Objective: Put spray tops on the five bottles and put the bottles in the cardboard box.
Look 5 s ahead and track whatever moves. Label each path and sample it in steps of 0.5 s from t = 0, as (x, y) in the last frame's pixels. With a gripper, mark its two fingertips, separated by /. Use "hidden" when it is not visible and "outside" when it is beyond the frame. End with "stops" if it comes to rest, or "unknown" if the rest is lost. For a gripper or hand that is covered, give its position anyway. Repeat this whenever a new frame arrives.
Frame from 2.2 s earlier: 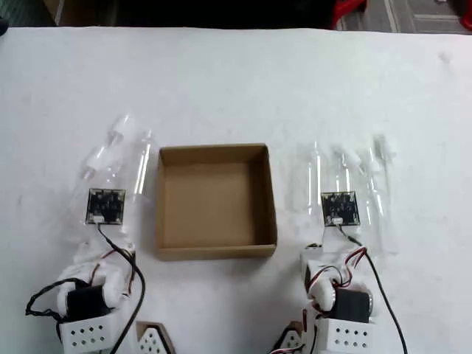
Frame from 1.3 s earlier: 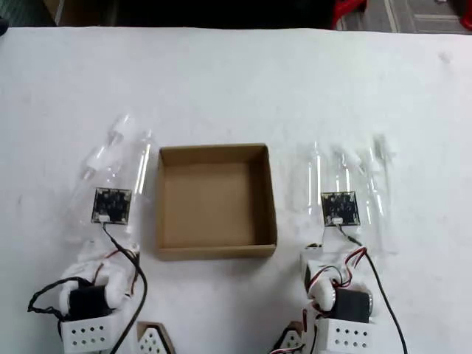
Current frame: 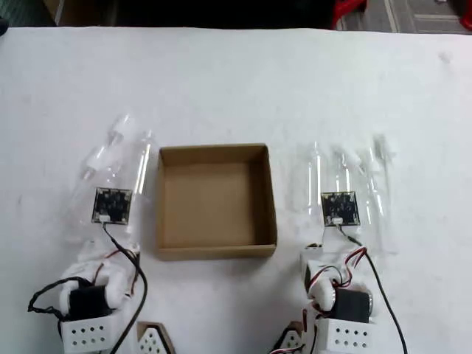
left gripper: (110, 240)/(116, 240) (110, 239)/(116, 240) (110, 239)/(116, 240) (95, 203)/(102, 204) (69, 190)/(75, 192) (52, 200)/(59, 201) (60, 184)/(69, 186) (80, 151)/(88, 153) (150, 112)/(165, 118) (149, 114)/(167, 120) (147, 117)/(168, 121)

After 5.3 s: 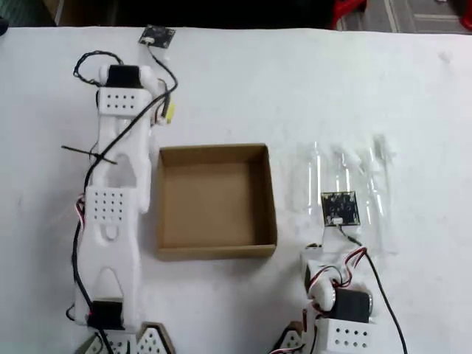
clear plastic bottle: (139, 168) (139, 168) (139, 168) (139, 168) (139, 168) (136, 146) (140, 149) (130, 156) (141, 155) (152, 153) (162, 157)
left gripper: (146, 118)/(169, 122) (130, 130)/(157, 132) (132, 133)/(160, 136) (137, 144)/(163, 146) (143, 144)/(161, 146) (138, 97)/(153, 98) (147, 86)/(167, 88) (126, 91)/(145, 95) (141, 93)/(159, 98) (155, 96)/(172, 101) (168, 104)/(185, 109)

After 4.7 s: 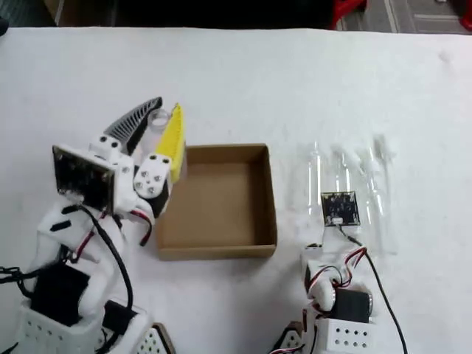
clear plastic bottle: (156, 152) (167, 160) (178, 168) (178, 165) (178, 162) (192, 164) (210, 166) (191, 163) (169, 159) stops
left gripper: (161, 97)/(178, 103) (175, 108)/(191, 113) (191, 117)/(207, 123) (189, 114)/(205, 120) (186, 111)/(203, 117) (194, 116)/(210, 121) (205, 123)/(219, 127) (189, 118)/(204, 122) (171, 113)/(186, 116) stops
right gripper: (330, 245)/(336, 245) (331, 221)/(337, 220) (334, 160)/(341, 159) (294, 168)/(300, 166) (254, 175)/(260, 172) (234, 184)/(239, 180) (218, 192)/(222, 187) (239, 183)/(244, 179) (265, 172)/(271, 169) (273, 167)/(279, 165) (282, 163)/(287, 161)

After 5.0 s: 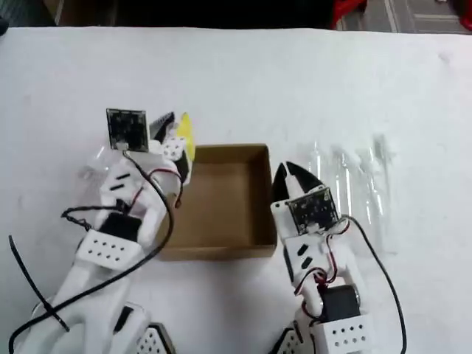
left gripper: (173, 112)/(186, 113) (174, 118)/(186, 119) (173, 126)/(185, 126) (168, 124)/(182, 124) (168, 122)/(191, 121) (159, 114)/(192, 112) (119, 103)/(154, 102) (101, 98)/(135, 99) (110, 110)/(140, 111) (114, 123)/(137, 126) (114, 125)/(128, 128)

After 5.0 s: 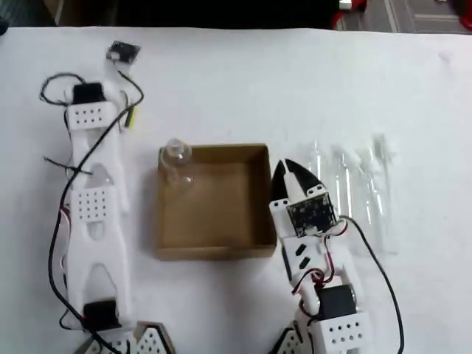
white spray top: hidden hidden hidden (83, 70) (99, 92) (113, 76) (131, 65) (145, 65) (155, 64) (149, 57) (148, 57)
left gripper: (114, 125)/(128, 128) (98, 63)/(116, 67) (77, 30)/(96, 31) (75, 36)/(96, 37) (93, 67)/(118, 71) (104, 53)/(127, 55) (119, 44)/(139, 42) (136, 45)/(155, 44) (148, 44)/(167, 45) (140, 38)/(159, 38) (140, 37)/(158, 38)

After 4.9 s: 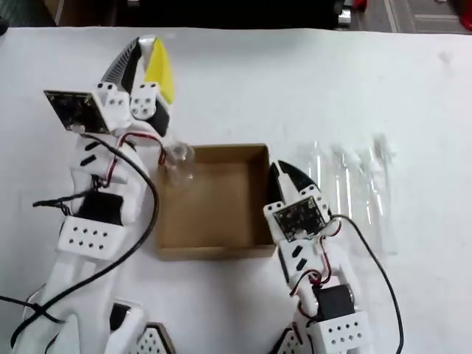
white spray top: (147, 57) (151, 59) (155, 62) (158, 67) (158, 69) (164, 77) (173, 92) (175, 107) (175, 136) stops
left gripper: (139, 37)/(157, 38) (143, 40)/(161, 40) (147, 42)/(165, 42) (150, 48)/(168, 48) (150, 50)/(168, 50) (158, 59)/(174, 60) (167, 75)/(184, 77) (169, 84)/(186, 86) (166, 99)/(186, 100) (157, 124)/(174, 125) (148, 149)/(162, 151)

